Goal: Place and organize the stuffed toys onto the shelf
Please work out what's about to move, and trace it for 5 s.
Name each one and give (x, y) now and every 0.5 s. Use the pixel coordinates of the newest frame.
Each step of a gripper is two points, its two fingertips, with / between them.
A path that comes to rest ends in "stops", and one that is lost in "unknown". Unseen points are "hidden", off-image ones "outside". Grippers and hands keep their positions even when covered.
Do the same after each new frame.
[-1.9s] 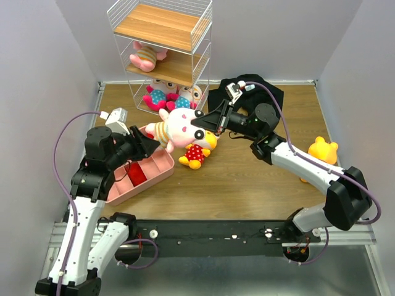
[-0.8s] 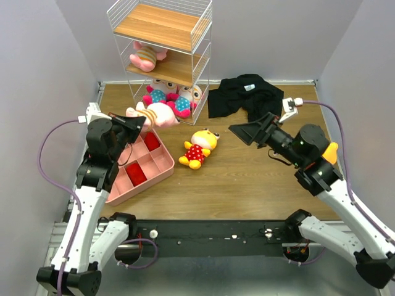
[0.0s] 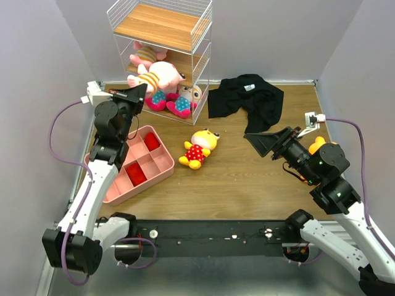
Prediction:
pink striped plush toy: (158, 78) (172, 70) (178, 64) (182, 60) (184, 57) stops
yellow plush in red dotted dress: (200, 148) (200, 148) (200, 148) (200, 148) (200, 148) (200, 148) (200, 148) (200, 148) (200, 148) (201, 137) (204, 118)
robot's left gripper: (145, 84)/(145, 84) (164, 76)/(164, 76) (171, 70)/(171, 70) (178, 65)/(178, 65) (179, 69)/(181, 65) (168, 81)/(172, 73) (164, 118)/(174, 114) (163, 137)/(175, 136) (161, 141)/(173, 141) (161, 146)/(172, 145) (169, 137)/(180, 133)
robot's right gripper: (247, 133)/(258, 133) (247, 135)/(259, 134) (249, 133)/(262, 133) (253, 133)/(266, 133) (256, 136)/(268, 135) (257, 142)/(270, 141) (236, 157)/(249, 157) (209, 141)/(223, 145) (205, 137)/(211, 138) (210, 124)/(210, 124) (221, 104)/(221, 104)

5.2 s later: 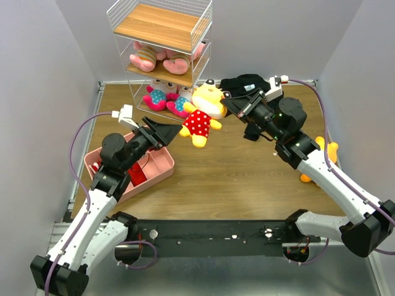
yellow plush in red dotted dress: (205, 111) (206, 109) (201, 103) (182, 63) (167, 32) (155, 13) (151, 12) (149, 11) stops
robot's left gripper: (173, 128)/(182, 125) (181, 126)/(187, 124) (182, 115)/(182, 115) (156, 54)/(156, 54) (146, 26)/(146, 26) (136, 20)/(136, 20) (129, 20)/(132, 16) (121, 23)/(126, 14) (113, 15)/(120, 4) (112, 38)/(122, 29) (158, 108)/(173, 107)
robot's right gripper: (222, 100)/(222, 100) (223, 99)/(223, 99) (221, 98)/(226, 103) (247, 117)/(256, 120) (255, 142)/(265, 143) (258, 144)/(269, 144) (259, 144)/(270, 144) (259, 143)/(269, 144) (258, 143)/(269, 144) (254, 144)/(266, 145) (248, 155)/(265, 162)

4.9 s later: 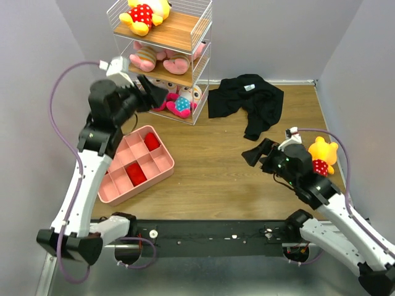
yellow plush in red dotted dress: (320, 158) (320, 158) (320, 159) (319, 159) (295, 130) (275, 113) (273, 112) (273, 114) (279, 118) (258, 117) (193, 44)
robot's left gripper: (152, 92)/(167, 90) (163, 139)/(178, 140) (164, 138)/(179, 139) (162, 137)/(177, 138) (163, 137)/(178, 138) (184, 140)/(192, 140) (210, 141)/(213, 141) (237, 137)/(242, 136) (249, 137)/(252, 136) (237, 125)/(237, 125) (173, 62)/(173, 62)
robot's right gripper: (244, 153)/(260, 158) (294, 149)/(311, 163) (305, 162)/(322, 170) (309, 171)/(317, 174) (293, 153)/(293, 153) (259, 132)/(259, 132) (261, 134)/(261, 134) (261, 136)/(261, 136) (263, 140)/(263, 140) (262, 144)/(257, 140) (260, 151)/(258, 145)

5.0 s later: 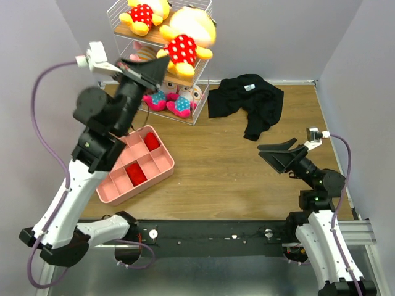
yellow plush in red dotted dress: (188, 39) (171, 28) (168, 24) (174, 21) (181, 18) (184, 17) (183, 17) stops
robot's left gripper: (169, 56)/(169, 56) (152, 36)/(152, 36) (147, 33)/(147, 33) (154, 27)/(154, 27) (161, 24)/(161, 24) (165, 24)/(167, 22) (160, 24)/(169, 16) (151, 22)/(164, 14) (158, 38)/(158, 38) (167, 37)/(167, 37) (160, 59)/(162, 58)
robot's right gripper: (260, 151)/(259, 145) (258, 151)/(258, 148) (258, 153)/(260, 148) (258, 155)/(260, 149) (257, 155)/(260, 150) (257, 155)/(260, 150) (258, 155)/(262, 149) (258, 154)/(263, 149) (258, 155)/(263, 150) (258, 154)/(263, 150) (256, 158)/(262, 154)

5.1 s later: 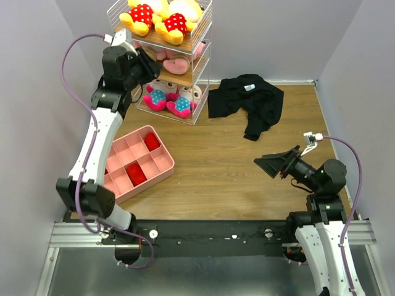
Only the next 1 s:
robot's left gripper: (155, 67)/(161, 65) (158, 131)/(173, 134) (163, 144)/(177, 149)
robot's right gripper: (255, 159)/(262, 156) (261, 153)/(274, 153) (265, 143)/(279, 142)

